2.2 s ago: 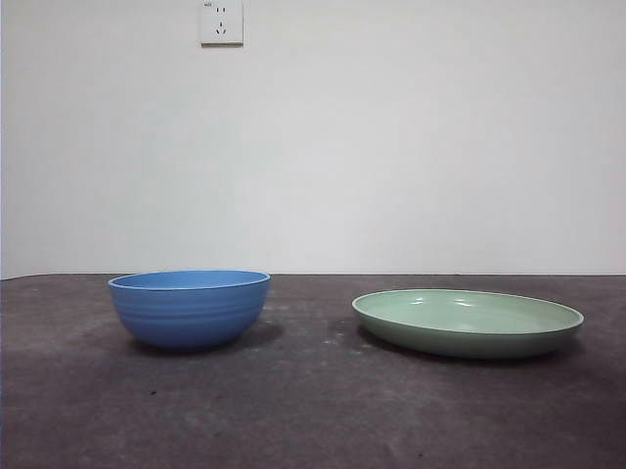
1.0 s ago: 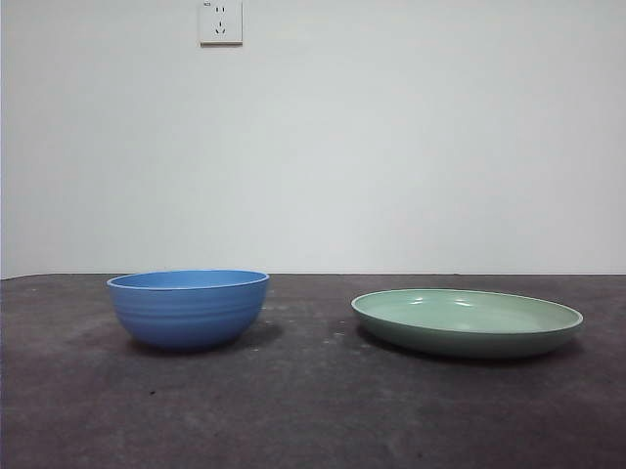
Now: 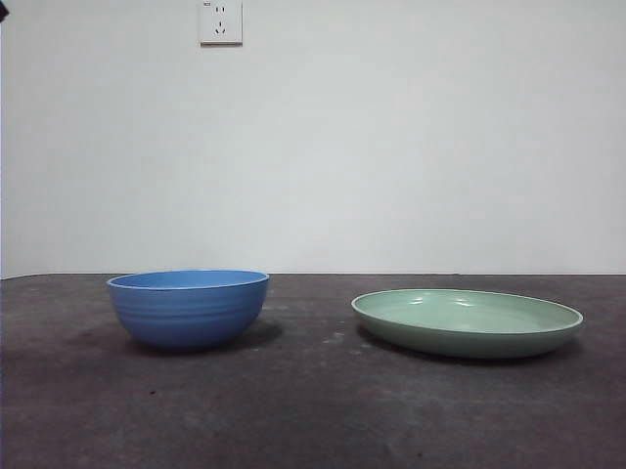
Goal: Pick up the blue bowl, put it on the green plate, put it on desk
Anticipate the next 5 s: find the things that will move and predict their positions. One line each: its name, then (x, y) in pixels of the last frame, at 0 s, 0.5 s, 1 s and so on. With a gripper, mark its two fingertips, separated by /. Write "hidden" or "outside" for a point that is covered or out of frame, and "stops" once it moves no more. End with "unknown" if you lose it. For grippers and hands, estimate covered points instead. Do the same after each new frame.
blue bowl: (188, 310) (188, 310) (188, 310) (188, 310) (188, 310) (188, 310) (188, 310) (187, 310) (186, 308) (199, 272) (260, 179)
left gripper: (2, 19)/(7, 11) (16, 16)/(23, 6) outside (12, 80)/(68, 3) (60, 114)/(132, 60) (84, 203)/(159, 178) (94, 271)/(163, 256) (104, 305)/(154, 299) (115, 293)/(132, 295) (129, 258)/(145, 259) (188, 170)/(203, 168)

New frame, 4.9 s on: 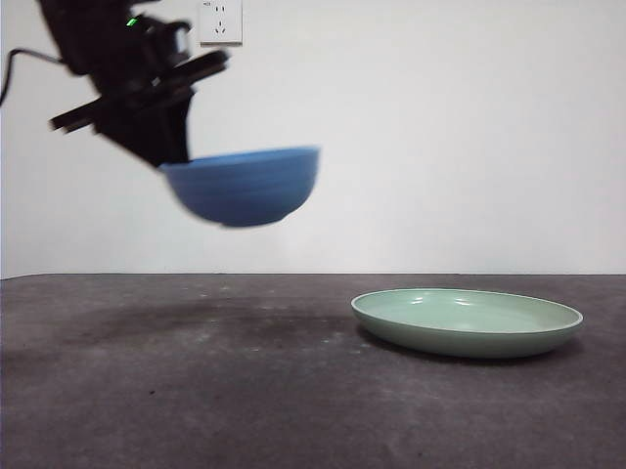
blue bowl: (241, 187) (336, 152) (433, 205) (460, 278) (459, 295) (464, 298) stops
left gripper: (168, 174)/(184, 173) (266, 155)/(280, 150) (361, 208)/(373, 202) (389, 275)/(399, 273) (386, 291)/(402, 287) (372, 289)/(416, 279) (373, 222)/(418, 209) (364, 146)/(408, 128) outside outside (141, 45)/(161, 0)

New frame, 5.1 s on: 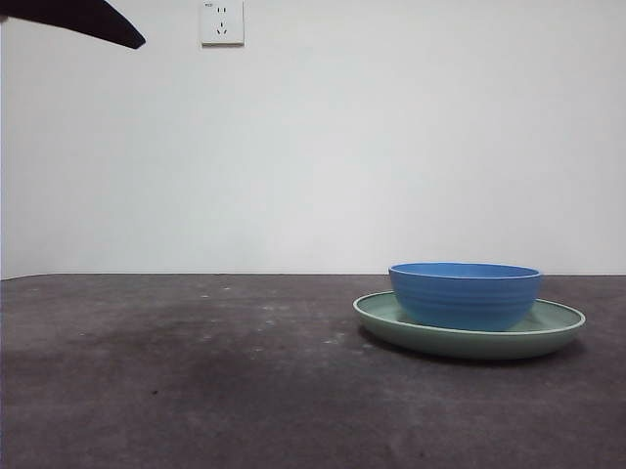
blue bowl: (465, 298) (465, 298) (465, 298) (465, 298) (465, 298) (465, 298) (464, 298) (456, 285) (414, 229) (345, 236) (283, 283)
green plate: (468, 323) (468, 323) (468, 323) (468, 323) (468, 323) (468, 323) (468, 323) (461, 311) (418, 256) (346, 265) (282, 313)
left gripper: (141, 45)/(161, 0) (145, 62)/(166, 0) stops
right gripper: outside outside outside outside (572, 191)/(622, 212) (548, 275)/(601, 291) (540, 313)/(558, 316) (541, 299)/(549, 302) (500, 240)/(509, 243) (435, 248)/(444, 251) (377, 293)/(388, 298)

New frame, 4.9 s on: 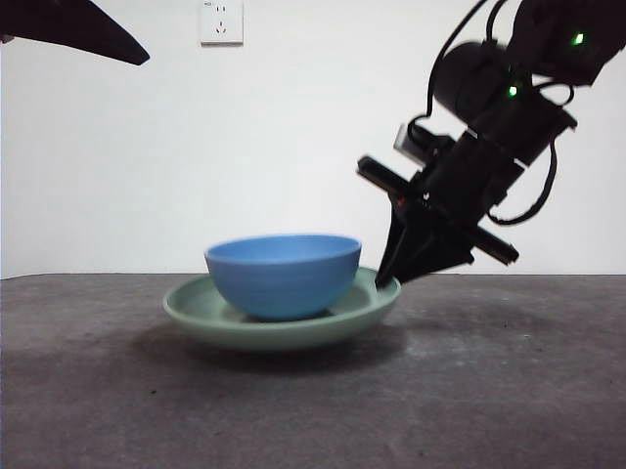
blue bowl: (283, 278) (286, 304) stops
green plate: (282, 308) (282, 332) stops
left gripper: (145, 61)/(166, 0) (142, 64)/(163, 0) (142, 64)/(163, 0) (142, 64)/(163, 0) (144, 59)/(163, 3) (151, 38)/(162, 15) (152, 33)/(161, 20) (153, 32)/(160, 20) outside outside outside
right gripper: (379, 286)/(386, 290) (373, 315)/(396, 324) (412, 204)/(442, 218) (476, 57)/(506, 84) (508, 3)/(527, 38) (511, 13)/(522, 28) stops

